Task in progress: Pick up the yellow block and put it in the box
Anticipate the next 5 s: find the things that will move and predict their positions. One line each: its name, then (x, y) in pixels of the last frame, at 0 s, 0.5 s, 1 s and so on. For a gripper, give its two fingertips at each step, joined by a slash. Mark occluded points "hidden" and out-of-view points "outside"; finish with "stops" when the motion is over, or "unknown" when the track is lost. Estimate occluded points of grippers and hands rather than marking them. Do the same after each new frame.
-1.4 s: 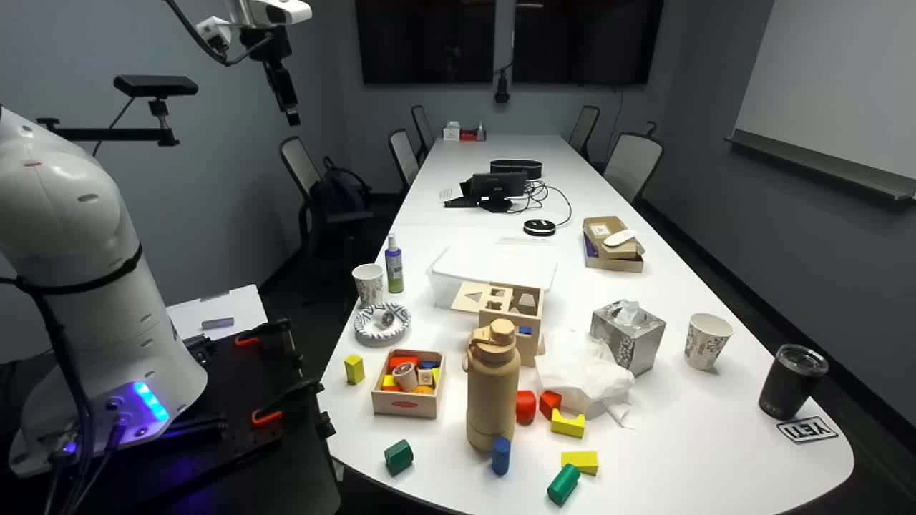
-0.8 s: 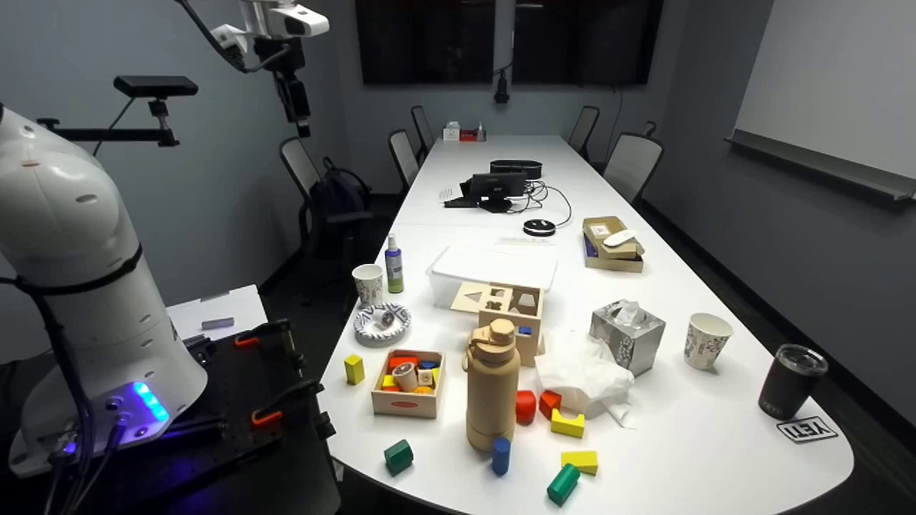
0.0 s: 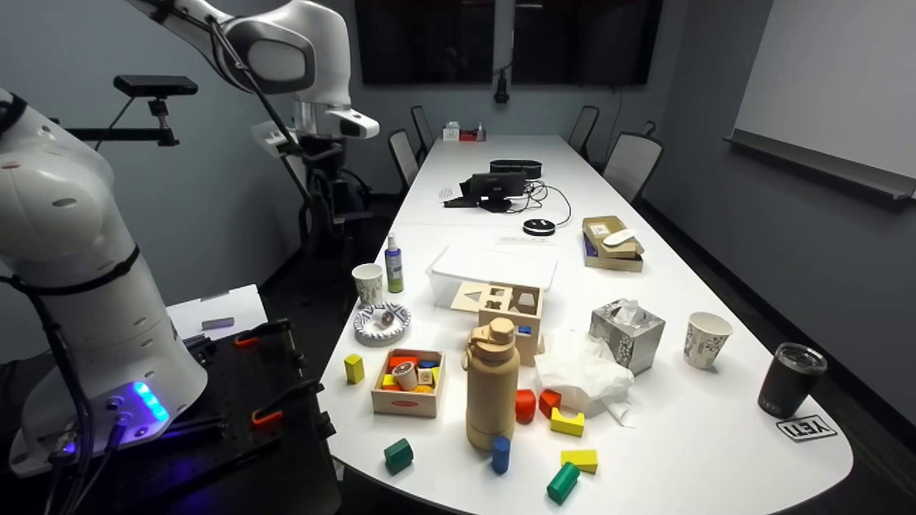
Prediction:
yellow block: (353, 369) (353, 369) (353, 369) (353, 369) (353, 369) (353, 369) (353, 369) (353, 369) (353, 369) (355, 365) (371, 335)
gripper: (338, 233)/(321, 216) (358, 288)/(337, 271) (354, 324)/(329, 307) (354, 343)/(327, 327) (355, 357)/(327, 342) (372, 354)/(343, 341) (369, 362)/(340, 349) (371, 367)/(342, 354) (366, 371)/(345, 361) (365, 368)/(355, 363) (364, 344)/(354, 339)

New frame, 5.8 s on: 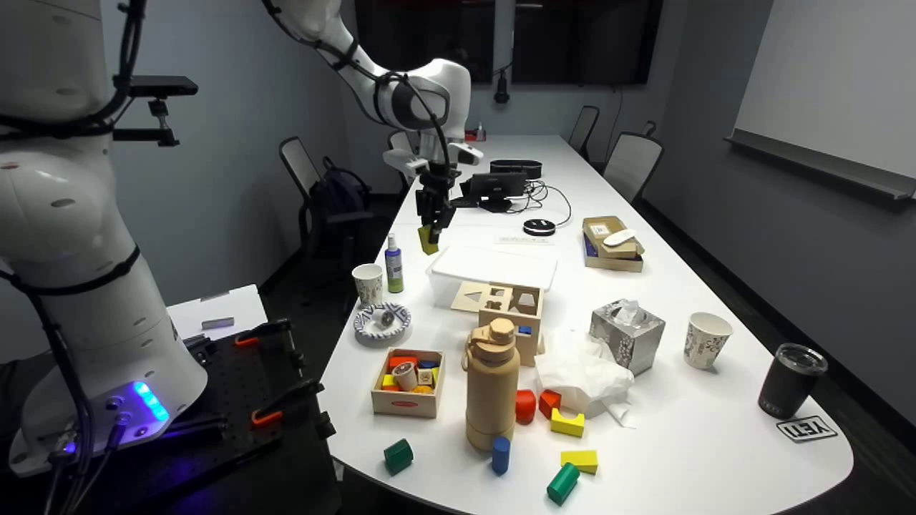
yellow block: (428, 239) (458, 245) (488, 251) (499, 264) (494, 274) (492, 280) (493, 283) (495, 283) (496, 285) (496, 295) hidden
gripper: (434, 243)/(427, 238) (470, 236)/(467, 230) (493, 254)/(492, 247) (501, 268)/(501, 261) (497, 279)/(498, 272) (495, 284)/(496, 277) (495, 286)/(497, 279) (497, 286)/(499, 279) (498, 287)/(500, 281) (499, 288)/(501, 281) (499, 288)/(502, 274)

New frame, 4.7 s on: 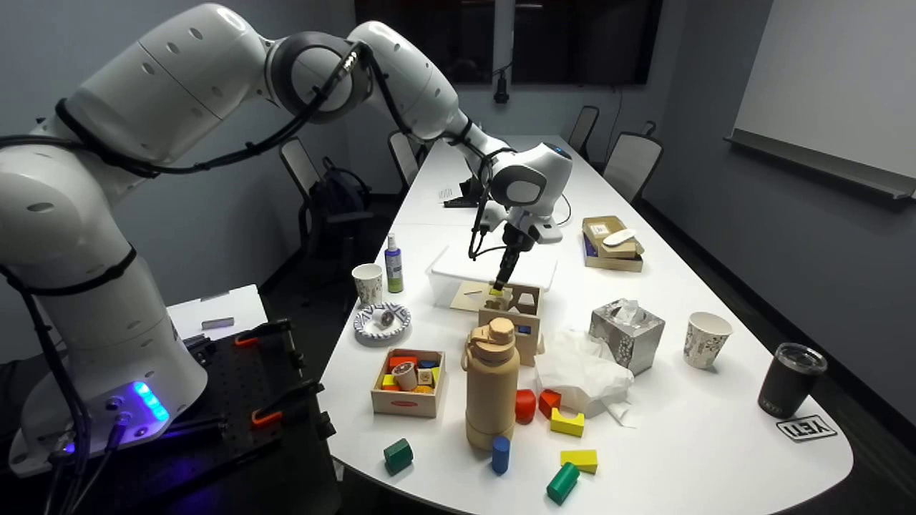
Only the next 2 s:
gripper: (498, 289)/(500, 280) (500, 282)/(505, 264) (499, 261)/(502, 243) (492, 243)/(495, 226) (480, 237)/(482, 221)

